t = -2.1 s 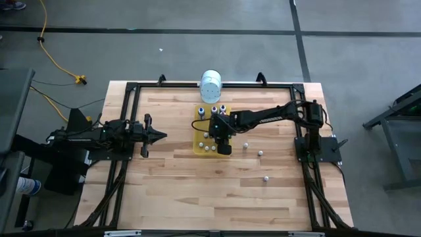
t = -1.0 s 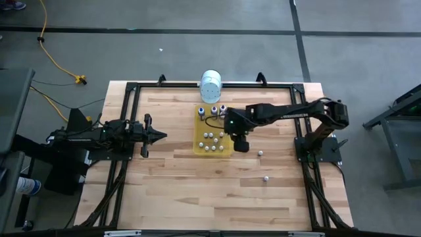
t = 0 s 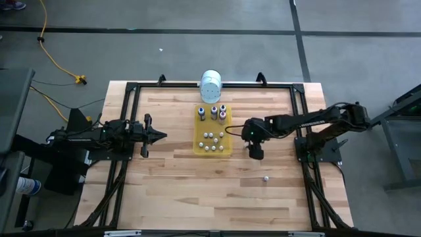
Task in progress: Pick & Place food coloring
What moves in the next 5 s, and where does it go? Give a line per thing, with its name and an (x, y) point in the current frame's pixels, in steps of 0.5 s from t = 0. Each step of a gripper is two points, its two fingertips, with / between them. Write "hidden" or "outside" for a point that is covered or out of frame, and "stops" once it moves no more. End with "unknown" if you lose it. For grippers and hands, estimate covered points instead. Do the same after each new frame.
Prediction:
robot's right gripper: (246, 148)/(246, 139) (247, 151)/(246, 143) (245, 151)/(245, 143) (244, 149)/(244, 143) (244, 147)/(244, 144) (244, 146)/(244, 143) (236, 140)/(236, 137) (228, 142)/(228, 139) (223, 143)/(224, 140) stops

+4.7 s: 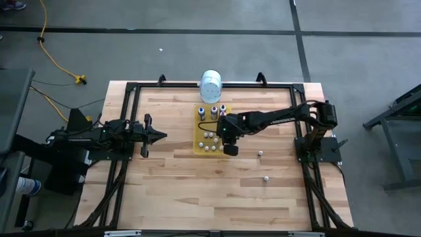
robot's right gripper: (223, 140)/(223, 137) (220, 141)/(220, 139) (220, 142)/(220, 140) (221, 142)/(221, 139) (221, 143)/(222, 138) (221, 140)/(222, 135) (232, 139)/(233, 134) (247, 148)/(246, 141) (261, 155)/(260, 145) (258, 154)/(261, 145) (259, 155)/(264, 149)

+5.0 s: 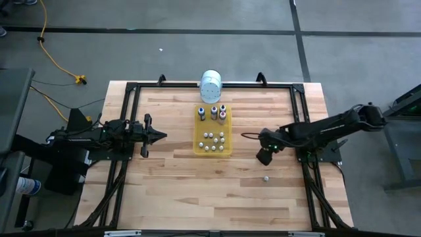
robot's right gripper: (259, 155)/(264, 149) (259, 156)/(265, 149) (255, 156)/(262, 149) (257, 155)/(262, 150) (257, 156)/(261, 152) (259, 155)/(261, 152) (259, 154)/(261, 152) (252, 144)/(253, 142) (241, 135)/(242, 133) (221, 133)/(222, 130) (215, 139)/(215, 137)

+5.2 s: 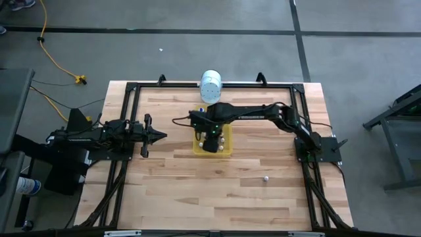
robot's right gripper: (211, 139)/(212, 136) (210, 139)/(210, 136) (209, 140)/(208, 137) (209, 141)/(208, 138) (210, 142)/(208, 139) (210, 142)/(209, 140) (211, 143)/(208, 138) (210, 140)/(207, 134) (208, 144)/(206, 138) (222, 146)/(220, 139) (248, 157)/(246, 150)

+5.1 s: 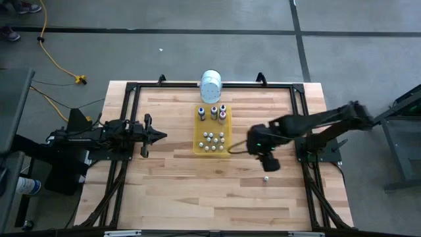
robot's right gripper: (255, 159)/(253, 152) (276, 177)/(273, 170) (276, 183)/(273, 177) (270, 183)/(268, 177) (268, 184)/(265, 178) (266, 184)/(264, 178) (266, 182)/(265, 178) (266, 182)/(265, 180) (260, 175)/(259, 173) (243, 164)/(242, 161) (221, 148)/(221, 146)

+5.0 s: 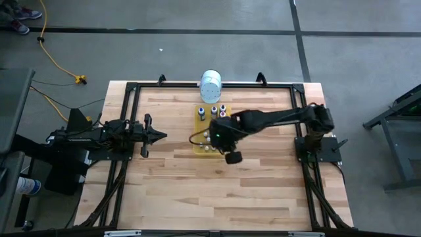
robot's right gripper: (221, 148)/(221, 146) (212, 132)/(212, 130) (214, 128)/(214, 125) (214, 127)/(215, 125) (216, 130)/(217, 128) (215, 130)/(217, 128) (214, 132)/(215, 130) (213, 134)/(216, 130) (213, 134)/(217, 128) (217, 136)/(220, 129) (226, 141)/(226, 138)

